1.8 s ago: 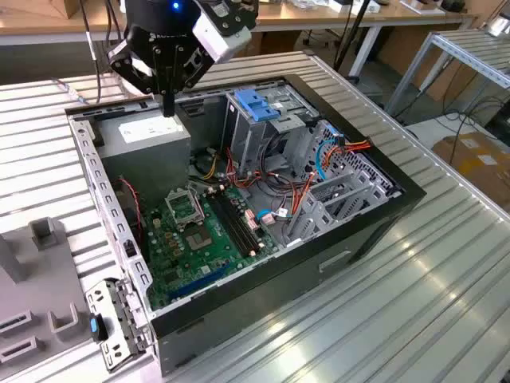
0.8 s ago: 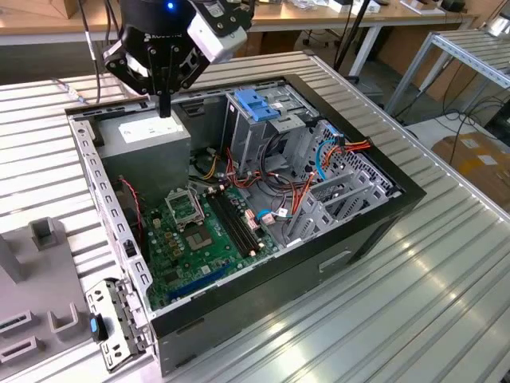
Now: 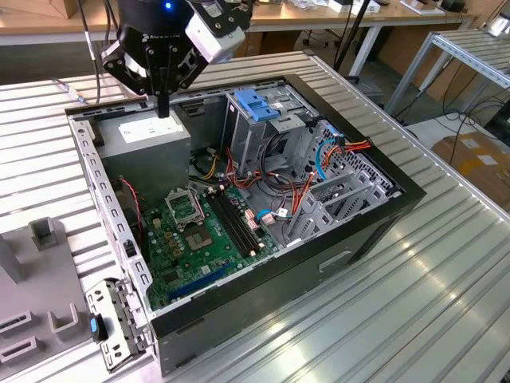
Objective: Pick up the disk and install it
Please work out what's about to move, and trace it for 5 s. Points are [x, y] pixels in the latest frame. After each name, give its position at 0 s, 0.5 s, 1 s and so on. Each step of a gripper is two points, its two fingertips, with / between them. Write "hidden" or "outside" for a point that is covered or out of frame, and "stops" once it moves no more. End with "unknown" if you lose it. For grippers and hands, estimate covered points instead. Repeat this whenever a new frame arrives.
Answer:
gripper: [163, 116]/[162, 116] [162, 116]/[161, 116] [161, 116]/[160, 116] [160, 117]/[159, 117] [159, 117]/[158, 117] [158, 117]/[157, 117] [157, 117]/[156, 117] [156, 118]/[155, 118] stops

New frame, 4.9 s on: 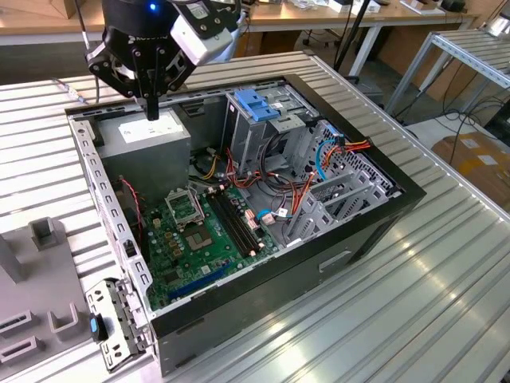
gripper: [152, 119]/[152, 119] [152, 119]/[151, 119] [151, 119]/[150, 119] [150, 119]/[150, 119] [149, 120]/[149, 120] [148, 120]/[148, 120] [147, 120]/[147, 120] [142, 121]/[142, 122] [140, 122]/[139, 122] [138, 122]/[138, 122] [135, 123]/[135, 123]

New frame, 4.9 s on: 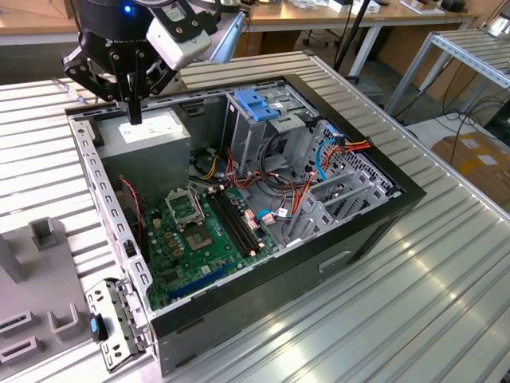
gripper: [136, 123]/[136, 123] [134, 123]/[133, 123] [132, 124]/[132, 124] [130, 124]/[129, 124] [128, 125]/[127, 125] [126, 125]/[125, 125] [124, 125]/[124, 126] [122, 126]/[121, 126] [120, 126]/[119, 126] [118, 127]/[117, 127] [115, 127]/[115, 127]

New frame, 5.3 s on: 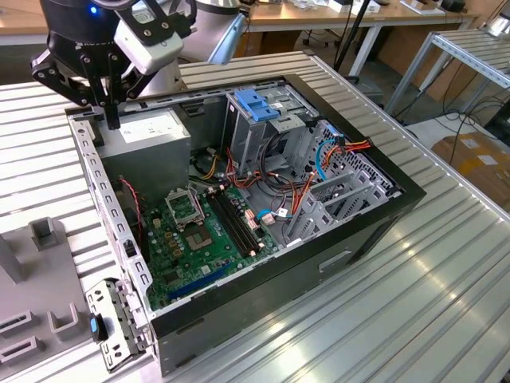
gripper: [114, 128]/[113, 128] [112, 128]/[112, 128] [110, 129]/[110, 129] [108, 129]/[107, 129] [106, 129]/[105, 130] [104, 130]/[104, 130] [102, 130]/[102, 130] [100, 131]/[100, 131] [97, 131]/[97, 131] [94, 132]/[94, 132] [92, 133]/[92, 133]

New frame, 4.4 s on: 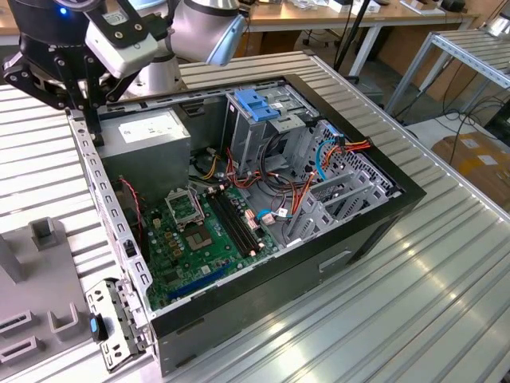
gripper: [95, 132]/[94, 132] [92, 132]/[92, 133] [88, 133]/[87, 133] [84, 134]/[83, 134] [79, 135]/[79, 135] [76, 135]/[75, 136] [74, 136]/[73, 136] [71, 137]/[70, 137] [69, 137]/[68, 137] [66, 138]/[66, 138] [63, 138]/[63, 138]

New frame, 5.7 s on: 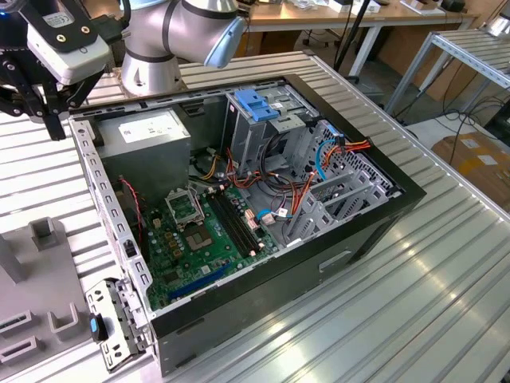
gripper: [59, 139]/[58, 139] [56, 140]/[55, 140] [53, 141]/[52, 141] [49, 141]/[49, 141] [45, 142]/[45, 142] [41, 143]/[41, 143] [38, 144]/[37, 144] [33, 145]/[32, 145] [29, 146]/[29, 146] [26, 146]/[25, 147] [21, 147]/[21, 147]

